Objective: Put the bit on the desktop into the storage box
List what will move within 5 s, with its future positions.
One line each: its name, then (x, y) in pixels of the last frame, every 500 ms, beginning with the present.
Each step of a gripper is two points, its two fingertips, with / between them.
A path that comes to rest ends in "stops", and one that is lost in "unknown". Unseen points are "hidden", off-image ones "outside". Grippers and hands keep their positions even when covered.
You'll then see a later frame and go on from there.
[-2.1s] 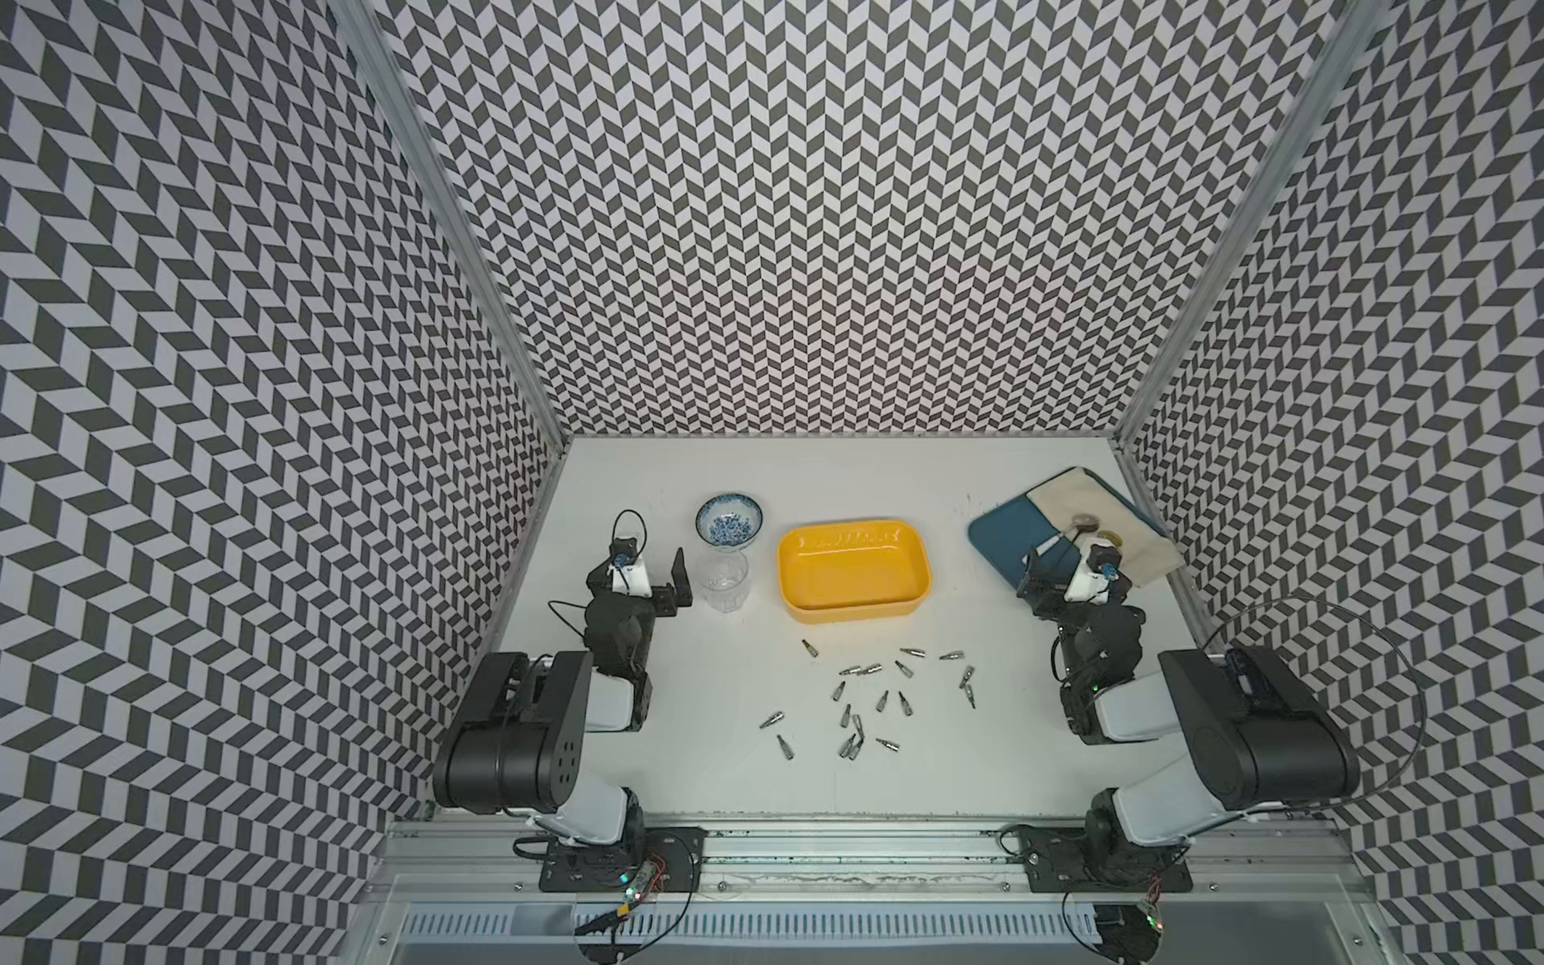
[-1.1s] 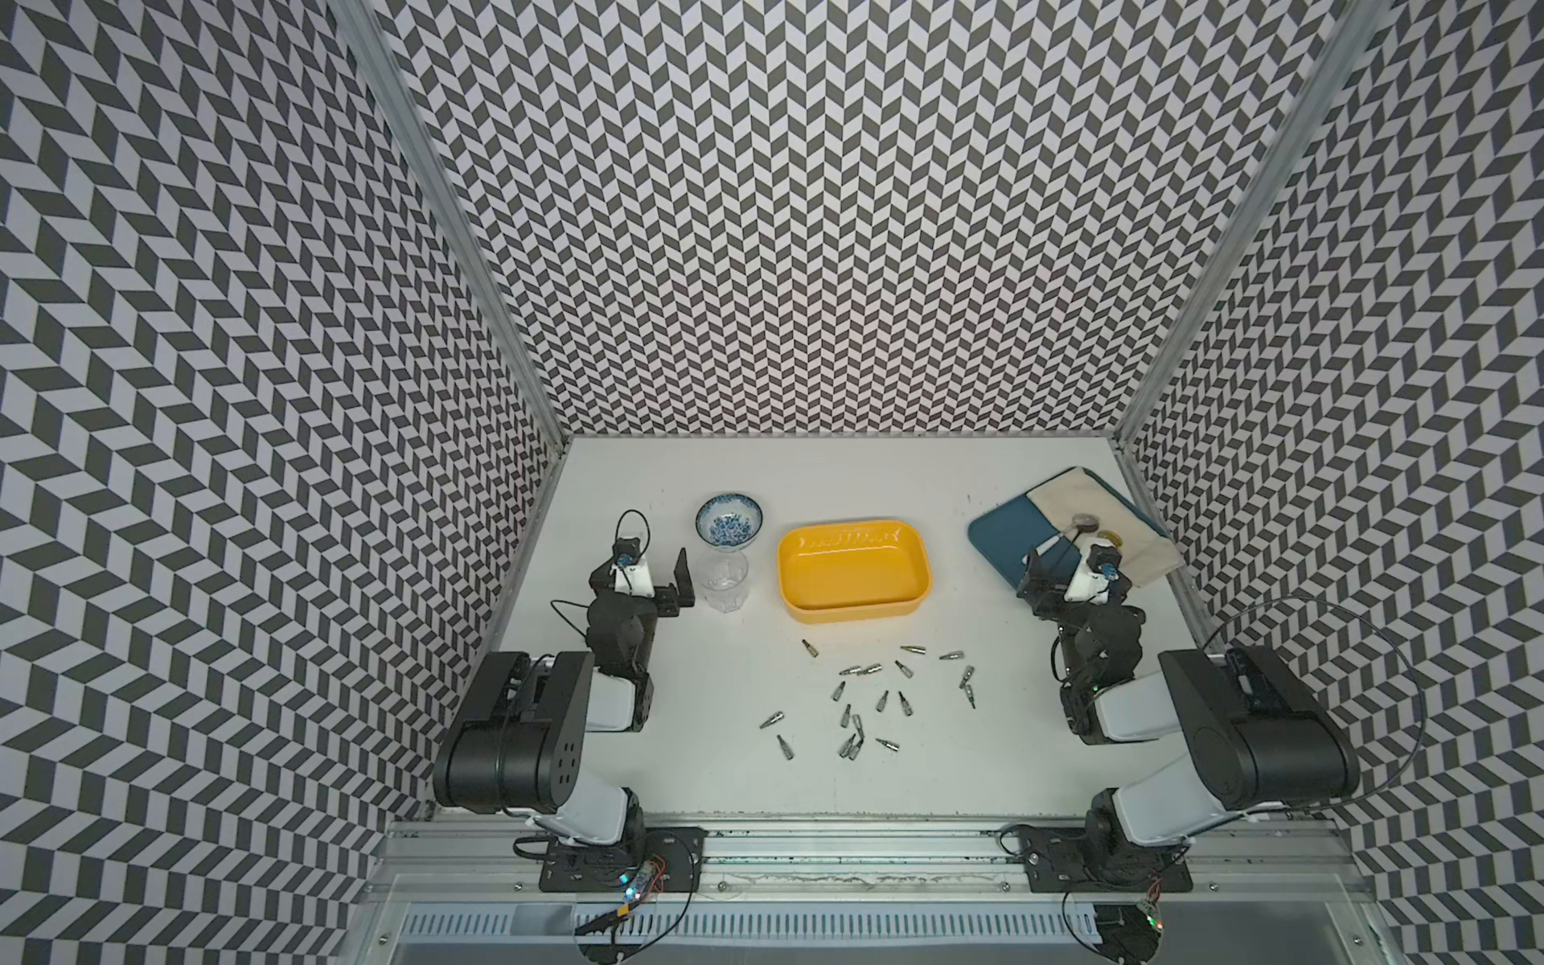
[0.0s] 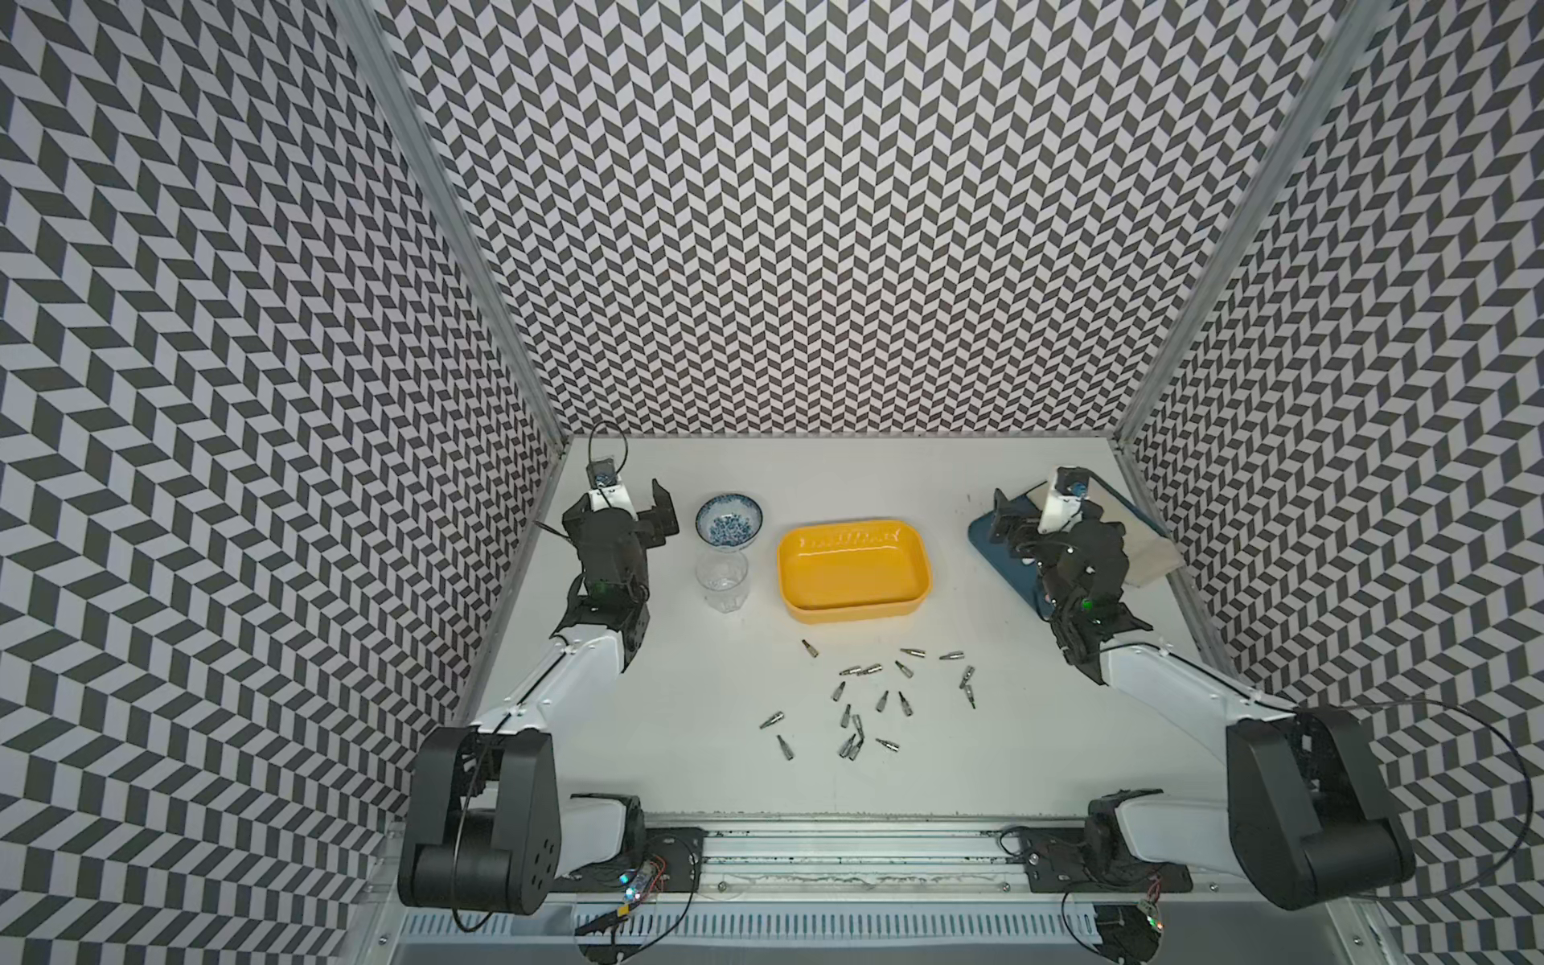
robot's left gripper: (592, 497)/(655, 484) (668, 536)/(726, 530) (723, 609)/(775, 606) (755, 682)/(807, 686) (754, 688)/(806, 690) stops
robot's right gripper: (995, 492)/(1057, 492) (940, 547)/(996, 545) (940, 638)/(990, 639) (948, 661)/(991, 663) (952, 688)/(990, 692) (957, 693)/(988, 696) (959, 689)/(982, 691) (958, 688)/(972, 689) (960, 688)/(968, 689) (947, 687)/(968, 688) (943, 674)/(961, 675)

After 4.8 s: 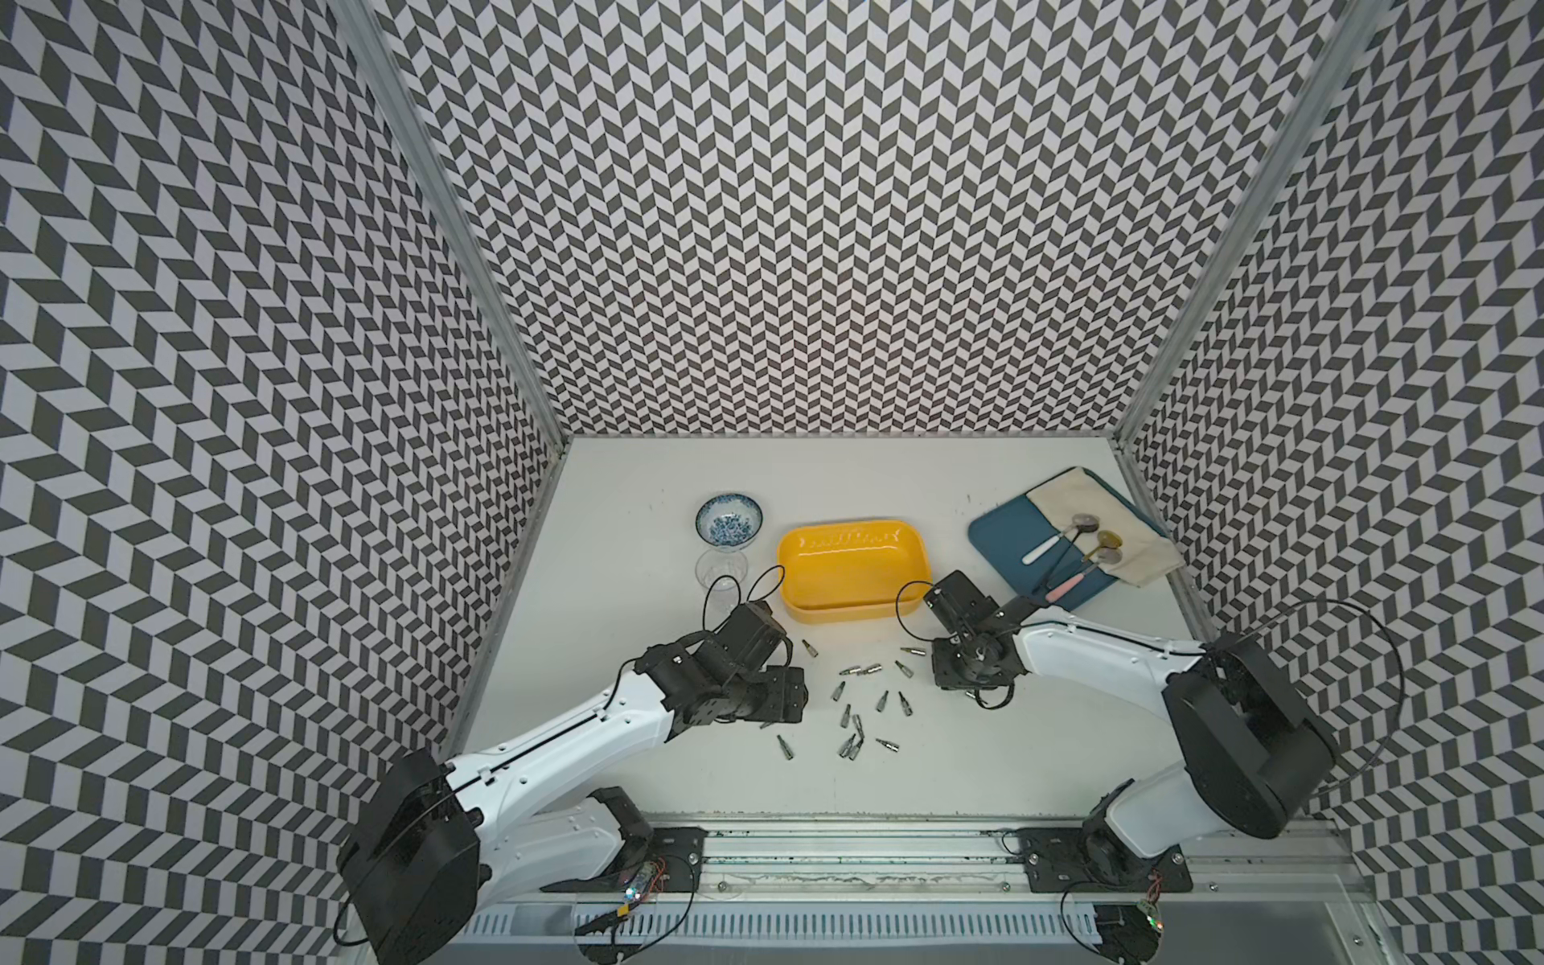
robot's left gripper: (754, 696)/(806, 698) (753, 698)/(805, 699) (753, 699)/(805, 701) (753, 702)/(805, 704) (751, 706)/(803, 707) (748, 710)/(800, 711) (747, 713)/(797, 715) (741, 717)/(791, 720) (741, 719)/(788, 722) stops
robot's right gripper: (942, 677)/(963, 677) (947, 674)/(960, 674) (950, 673)/(957, 673) (924, 583)/(930, 583) (868, 561)/(873, 560) (874, 554)/(880, 553) (876, 557)/(881, 556) (870, 557)/(887, 553) (872, 538)/(891, 534) (895, 541)/(915, 539) (922, 586)/(944, 585)

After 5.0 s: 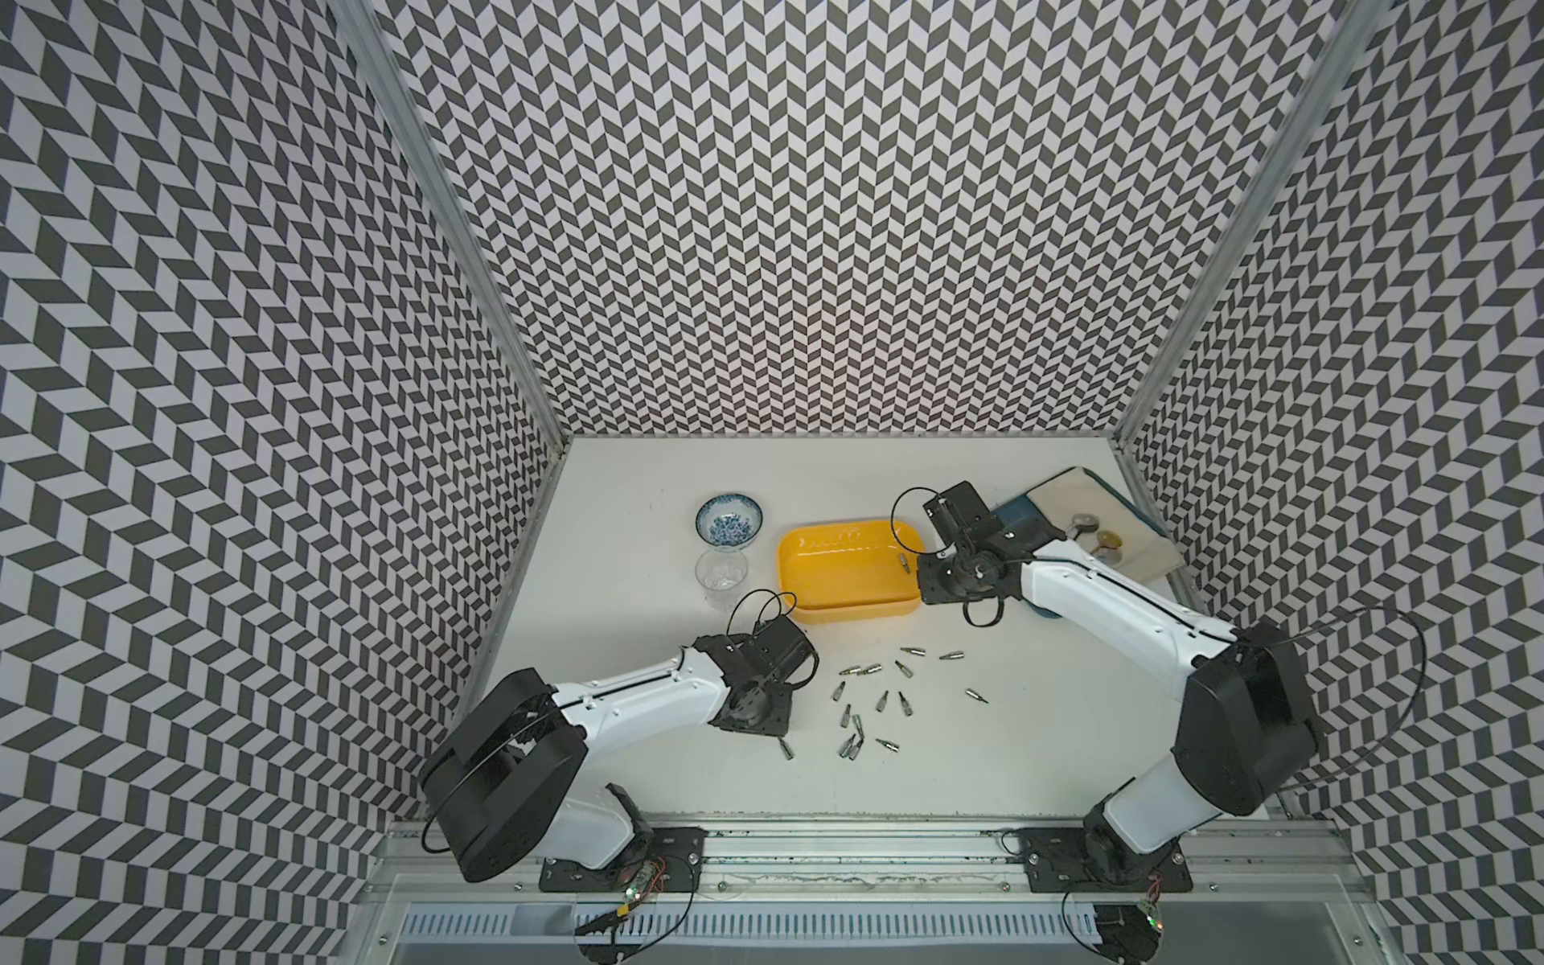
robot's left gripper: (749, 717)/(777, 720) (757, 713)/(775, 716) (766, 711)/(772, 712) (789, 685)/(794, 686) (833, 598)/(839, 599) (834, 561)/(839, 562) (832, 565)/(836, 566) (829, 568)/(833, 569) (826, 566)/(837, 569) (826, 552)/(844, 557) (820, 521)/(843, 526)
robot's right gripper: (922, 586)/(944, 585) (932, 606)/(953, 606) (937, 622)/(962, 623) (946, 654)/(983, 655) (946, 656)/(983, 658) (944, 651)/(980, 655) (944, 660)/(981, 664) (950, 677)/(987, 681) (949, 685)/(985, 689) (950, 694)/(981, 697) (951, 698)/(975, 699)

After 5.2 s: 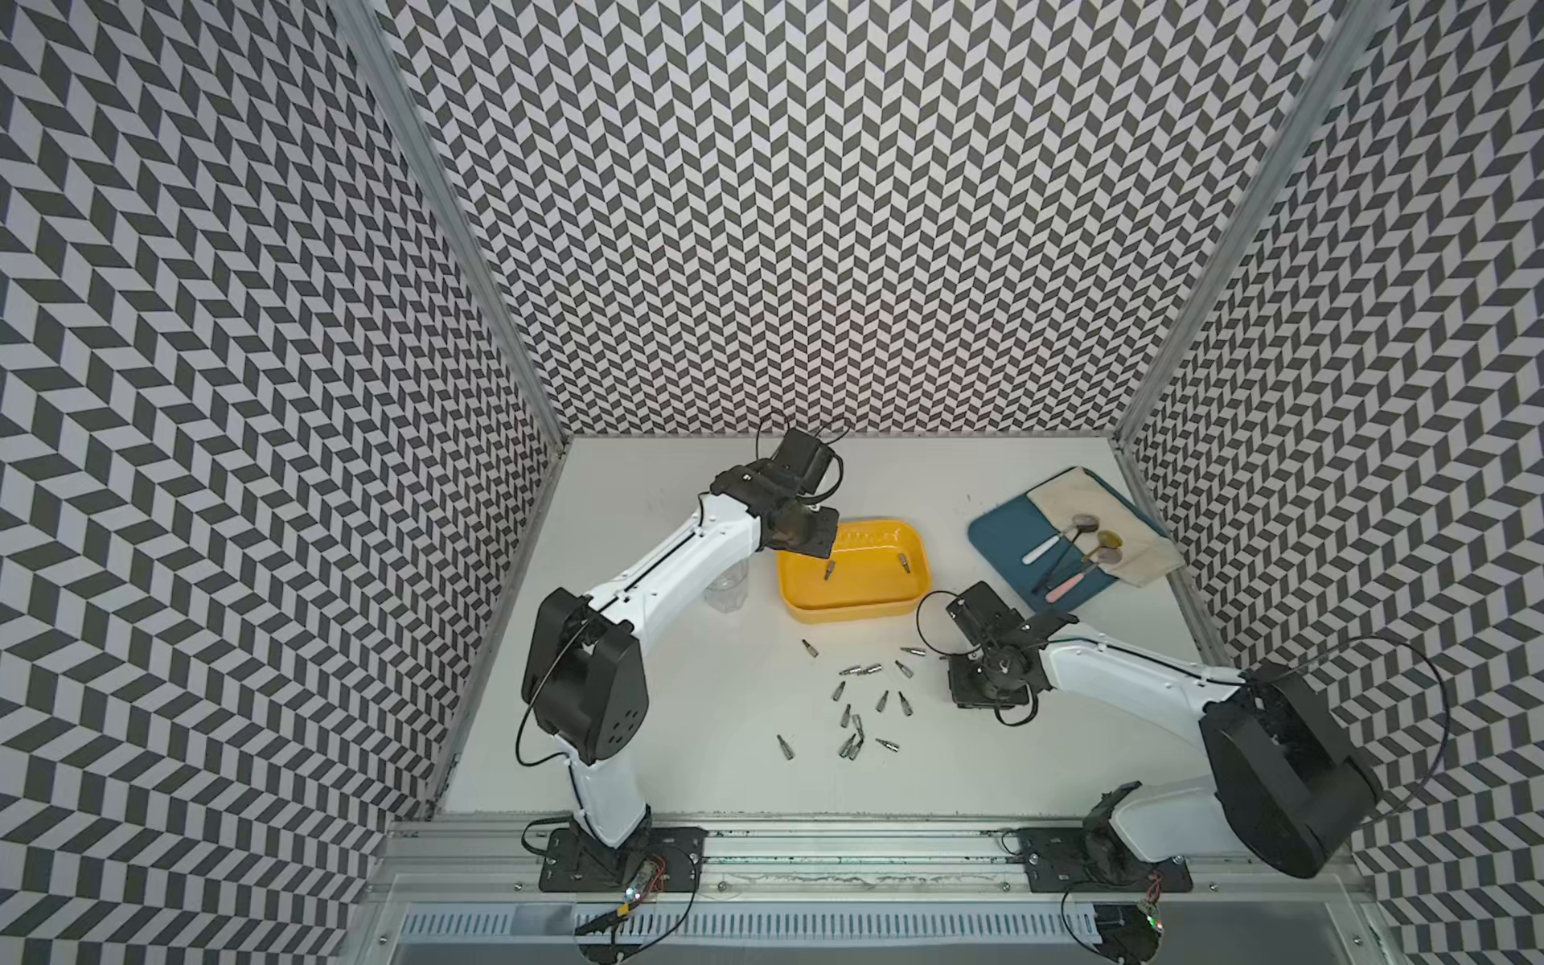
robot's left gripper: (804, 535)/(831, 540) (781, 617)/(814, 623) (771, 679)/(806, 683) (759, 718)/(796, 720) (761, 720)/(798, 720) (761, 730)/(798, 731) (763, 739)/(800, 741) (762, 747)/(799, 752) (765, 750)/(793, 753) stops
robot's right gripper: (954, 697)/(974, 698) (959, 697)/(968, 697) (954, 682)/(960, 682) (891, 569)/(896, 568) (877, 558)/(882, 558) (881, 568)/(886, 567) (877, 567)/(890, 564) (870, 565)/(896, 559) (872, 539)/(900, 534) (883, 522)/(913, 517) (893, 533)/(923, 529)

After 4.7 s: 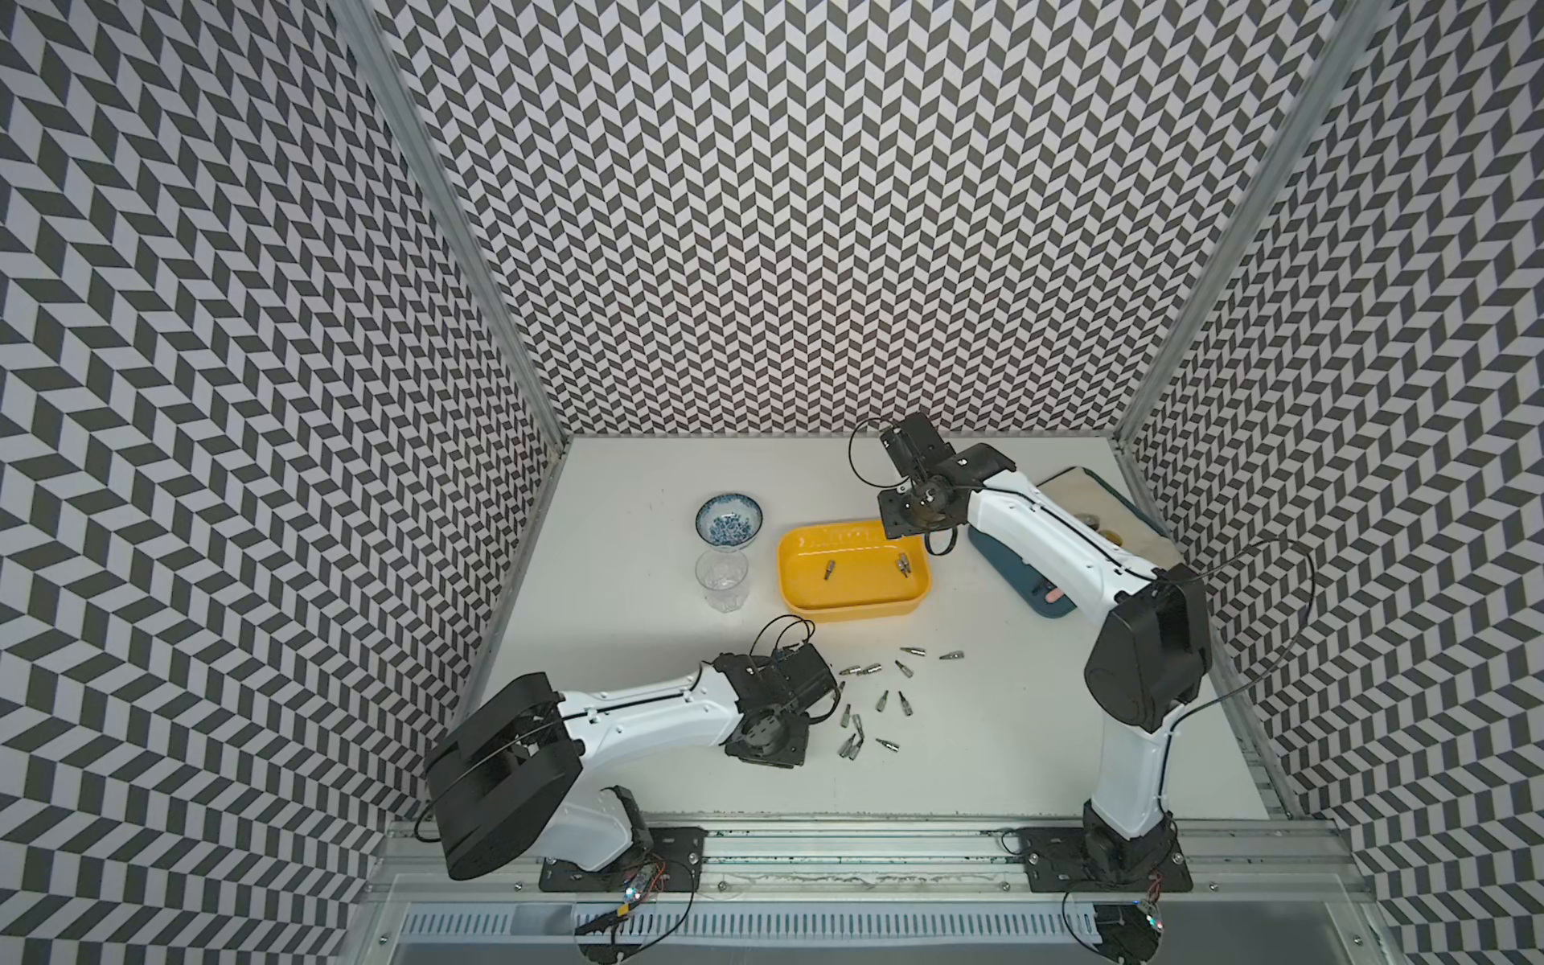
robot's left gripper: (771, 751)/(787, 754) (774, 758)/(780, 759) (802, 717)/(808, 718) (817, 585)/(823, 586) (816, 568)/(821, 570) (809, 572)/(814, 574) (811, 571)/(816, 572) (807, 570)/(822, 574) (809, 557)/(826, 562) (812, 507)/(832, 512) (792, 531)/(815, 534)
robot's right gripper: (886, 522)/(916, 517) (898, 533)/(928, 529) (937, 565)/(970, 566) (946, 620)/(983, 624) (944, 638)/(979, 644) (937, 658)/(972, 663) (937, 669)/(971, 675) (933, 665)/(967, 671) (931, 654)/(963, 658) (928, 643)/(957, 646) (939, 642)/(964, 644)

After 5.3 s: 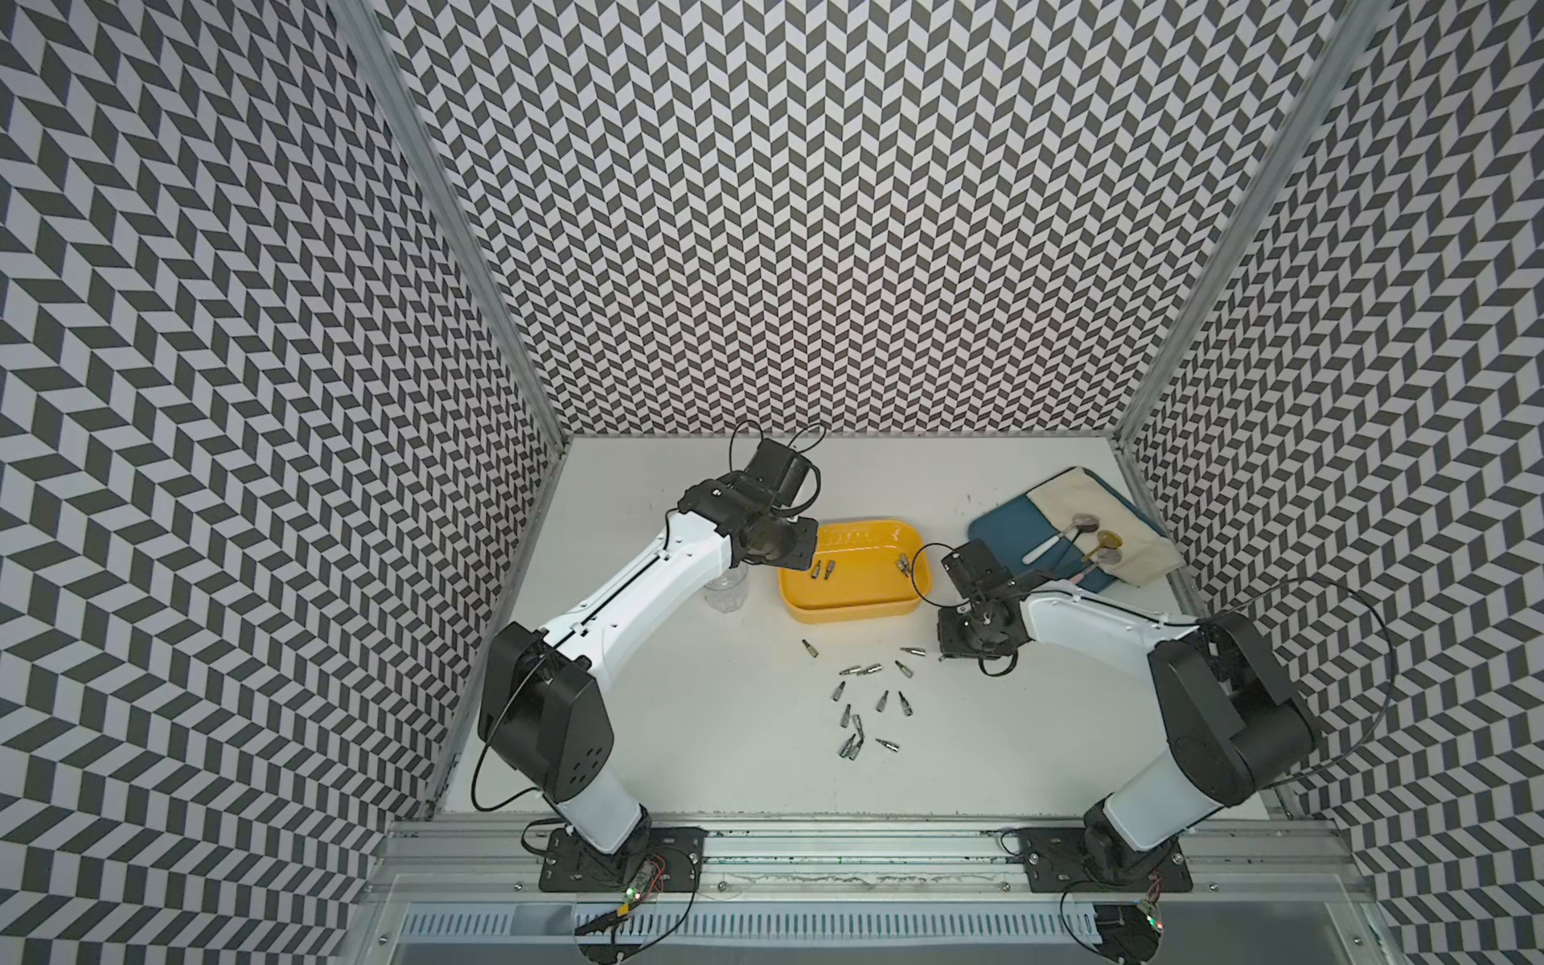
robot's left gripper: (785, 546)/(809, 550) (779, 569)/(803, 572) (780, 579)/(804, 582) (782, 587)/(806, 590) (780, 593)/(804, 596) (780, 592)/(804, 596) (777, 596)/(801, 600) (778, 615)/(802, 618) (791, 642)/(815, 646) (812, 672)/(836, 677) (823, 686)/(847, 692)
robot's right gripper: (943, 645)/(965, 646) (942, 653)/(967, 653) (948, 664)/(972, 665) (956, 675)/(975, 676) (950, 674)/(978, 676) (944, 680)/(970, 682) (943, 681)/(967, 683) (943, 668)/(963, 670) (949, 668)/(959, 668) (944, 645)/(949, 645) (899, 559)/(904, 559)

